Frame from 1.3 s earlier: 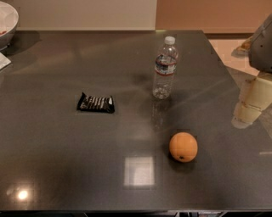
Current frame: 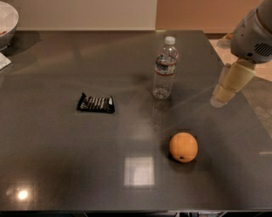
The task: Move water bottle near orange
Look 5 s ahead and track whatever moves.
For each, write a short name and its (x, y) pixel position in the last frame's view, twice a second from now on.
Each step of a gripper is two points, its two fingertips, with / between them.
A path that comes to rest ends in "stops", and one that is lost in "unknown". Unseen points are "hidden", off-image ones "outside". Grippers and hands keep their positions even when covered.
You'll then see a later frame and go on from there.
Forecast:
clear plastic water bottle: (165, 69) (165, 69) (165, 69) (165, 69) (165, 69) (165, 69) (165, 69) (167, 70) (170, 75) (173, 82) (175, 89)
robot gripper: (216, 103)/(220, 44) (201, 96)/(207, 43) (187, 88)/(195, 42) (175, 82)/(185, 41) (170, 79)/(180, 42) (165, 77)/(175, 43) (162, 70)/(167, 56) (165, 71)/(170, 57) (168, 76)/(173, 61) (171, 84)/(176, 67) (173, 92)/(178, 74)

